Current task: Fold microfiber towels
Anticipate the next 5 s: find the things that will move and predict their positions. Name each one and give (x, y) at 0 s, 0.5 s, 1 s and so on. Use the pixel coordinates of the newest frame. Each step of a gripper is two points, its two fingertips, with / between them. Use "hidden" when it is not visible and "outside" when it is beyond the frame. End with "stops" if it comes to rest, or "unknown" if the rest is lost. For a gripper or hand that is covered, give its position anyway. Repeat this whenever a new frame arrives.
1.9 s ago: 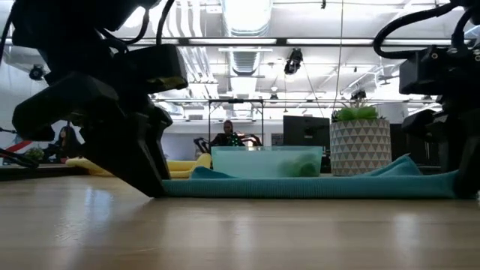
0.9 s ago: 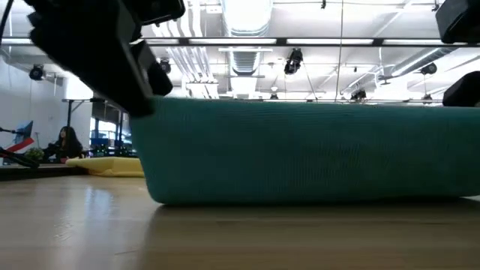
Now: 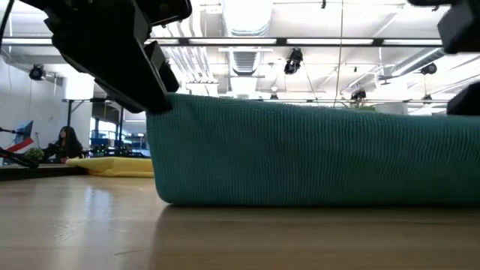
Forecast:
teal microfiber towel: (330, 157) (333, 172) (336, 179) (338, 176) (340, 172) (344, 168) (357, 167) (359, 167) (362, 172) (371, 183) (371, 183)
robot's left gripper: (170, 113)/(170, 113) (169, 146)/(169, 146) (169, 147)/(169, 147) (176, 147)/(176, 147) (177, 146)/(177, 146) (197, 137)/(197, 137) (222, 136)/(222, 136) (224, 138)/(224, 138) (225, 155)/(225, 155) (226, 162)/(230, 159) (272, 126)/(275, 120)
robot's right gripper: outside outside outside outside outside outside outside outside outside outside (466, 89)/(456, 100)

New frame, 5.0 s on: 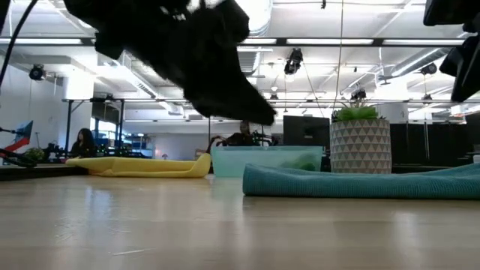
teal microfiber towel: (371, 183) (364, 184) (345, 184) (336, 184) (334, 185) (328, 186) (329, 176) (302, 122) (253, 38) hidden hidden
robot's left gripper: (272, 126)/(275, 120) (257, 190)/(257, 191) (214, 186)/(213, 184) (220, 124)/(221, 116) (220, 97)/(220, 87) (205, 110)/(203, 102) (198, 114)/(195, 106) (211, 76)/(209, 64) outside outside outside
robot's right gripper: (466, 89)/(456, 100) (468, 93)/(459, 103) (436, 18)/(415, 45) (349, 142)/(336, 151) (344, 198)/(333, 186) (339, 213)/(327, 200) (320, 175)/(319, 174) (291, 88)/(291, 88) outside outside outside

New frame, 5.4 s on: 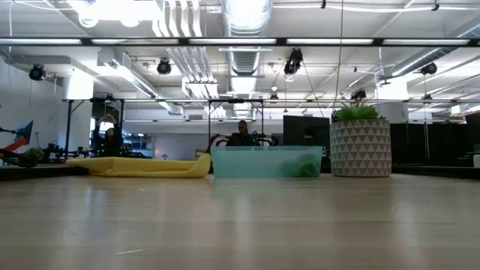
teal microfiber towel: hidden hidden hidden hidden hidden hidden hidden hidden hidden (231, 28) (257, 73)
robot's left gripper: outside outside outside outside outside outside outside outside outside (236, 3)/(236, 2) (269, 63)/(269, 63)

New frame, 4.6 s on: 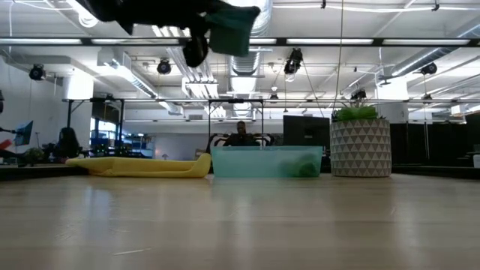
teal microfiber towel: (231, 28) (264, 85) (287, 113) (294, 136) (297, 144) (295, 132) (298, 137) (301, 146) stops
robot's left gripper: (241, 16)/(241, 16) (273, 77)/(273, 76) (294, 105)/(294, 104) (301, 129)/(302, 128) (302, 139)/(303, 138) (305, 122)/(305, 121) (305, 126)/(305, 126) (306, 139)/(306, 139) (306, 140)/(306, 140) (303, 146)/(308, 132) (303, 145)/(308, 130)

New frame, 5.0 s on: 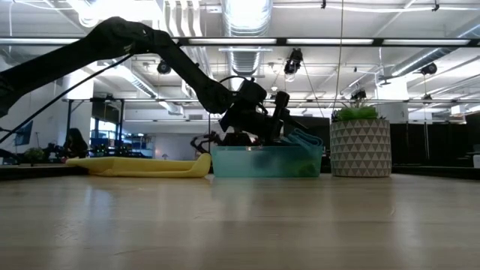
teal microfiber towel: (302, 143) (306, 137) (305, 140) (303, 139) (305, 140) (308, 139) (312, 135) (312, 132) (309, 136) (302, 140) (302, 140)
robot's left gripper: (303, 145)/(308, 130) (309, 137)/(313, 121) (303, 149)/(309, 135) (300, 140)/(306, 126) (304, 143)/(310, 130) (306, 147)/(313, 135) (313, 135)/(319, 124) (319, 127)/(325, 116) (303, 139)/(313, 129) (275, 124)/(288, 114) (267, 91)/(278, 78)

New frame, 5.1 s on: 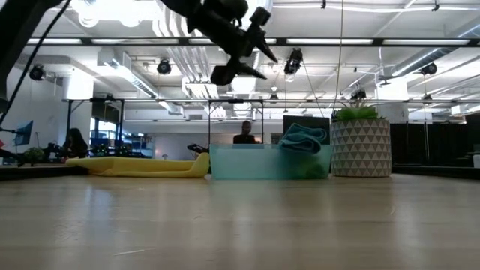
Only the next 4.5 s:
teal microfiber towel: (302, 140) (302, 140) (302, 140) (302, 140) (297, 139) (291, 139) stops
translucent turquoise plastic bin: (270, 162) (270, 162) (270, 162) (270, 162) (265, 162) (260, 162) stops
rolled green towel: (307, 167) (307, 167) (307, 167) (307, 167) (302, 167) (296, 167) stops
robot's left gripper: (265, 79)/(275, 66) (256, 95)/(257, 89) (241, 131)/(241, 125) (225, 116)/(227, 102) (230, 148)/(237, 137) (227, 154)/(235, 145) (227, 109)/(232, 98) (213, 110)/(218, 98) (184, 109)/(188, 96) (179, 107)/(182, 93)
robot's right gripper: outside outside outside (302, 3)/(305, 10) (286, 1)/(289, 8) outside/(291, 1) (264, 71)/(268, 75) (256, 112)/(258, 115) (278, 143)/(277, 144) (278, 157)/(277, 159)

